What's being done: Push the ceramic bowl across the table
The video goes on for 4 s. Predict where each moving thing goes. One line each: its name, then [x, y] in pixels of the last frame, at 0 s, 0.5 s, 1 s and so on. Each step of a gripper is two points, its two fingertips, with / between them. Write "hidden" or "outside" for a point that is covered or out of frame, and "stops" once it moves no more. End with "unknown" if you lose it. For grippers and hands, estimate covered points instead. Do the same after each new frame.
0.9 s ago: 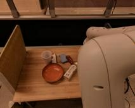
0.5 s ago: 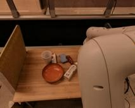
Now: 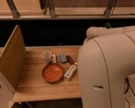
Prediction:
orange ceramic bowl: [53, 73] [53, 73] [53, 73] [53, 73] [53, 73] [53, 73] [53, 73] [53, 73] [51, 75]
robot's right gripper: [89, 46]/[80, 54] [89, 46]/[80, 54] [87, 48]/[81, 53] [81, 52]/[80, 53] [71, 58]/[71, 59] [69, 62]/[69, 63] [66, 64]/[66, 64] [64, 63]/[63, 64] [62, 67]/[61, 68]

